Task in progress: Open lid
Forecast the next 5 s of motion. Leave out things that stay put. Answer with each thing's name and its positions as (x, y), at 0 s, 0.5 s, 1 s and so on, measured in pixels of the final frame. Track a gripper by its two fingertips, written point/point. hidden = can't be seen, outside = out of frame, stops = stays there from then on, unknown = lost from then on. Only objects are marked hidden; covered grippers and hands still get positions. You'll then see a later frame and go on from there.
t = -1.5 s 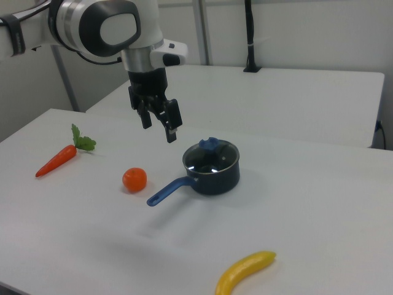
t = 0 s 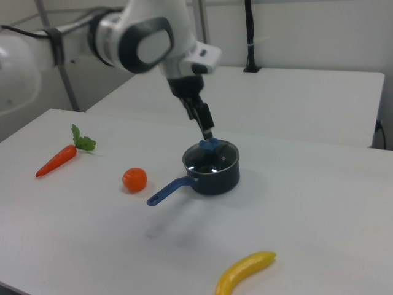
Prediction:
glass lid with blue knob: (211, 156) (211, 156) (211, 156) (211, 156) (211, 156) (211, 156) (211, 156) (211, 156) (220, 163) (234, 177) (248, 191)
gripper: (211, 137)/(197, 119) (230, 152)/(220, 135) (223, 153)/(212, 136) (219, 149)/(208, 133) (216, 150)/(205, 136) (216, 153)/(206, 139) (216, 153)/(207, 140) (216, 152)/(209, 142) (219, 144)/(212, 134) (227, 146)/(219, 135) (256, 186)/(247, 173)

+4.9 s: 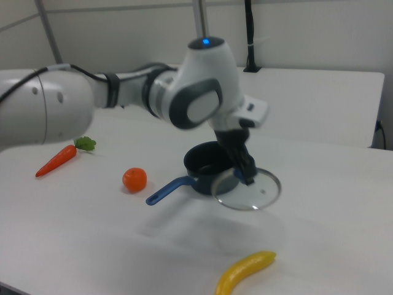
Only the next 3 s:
glass lid with blue knob: (246, 189) (259, 210) (260, 222) (259, 226) stops
gripper: (251, 181)/(242, 167) (267, 209)/(258, 194) (265, 221)/(257, 206) (265, 225)/(256, 207) (267, 211)/(255, 188) (206, 156)/(192, 139) (159, 135)/(141, 123)

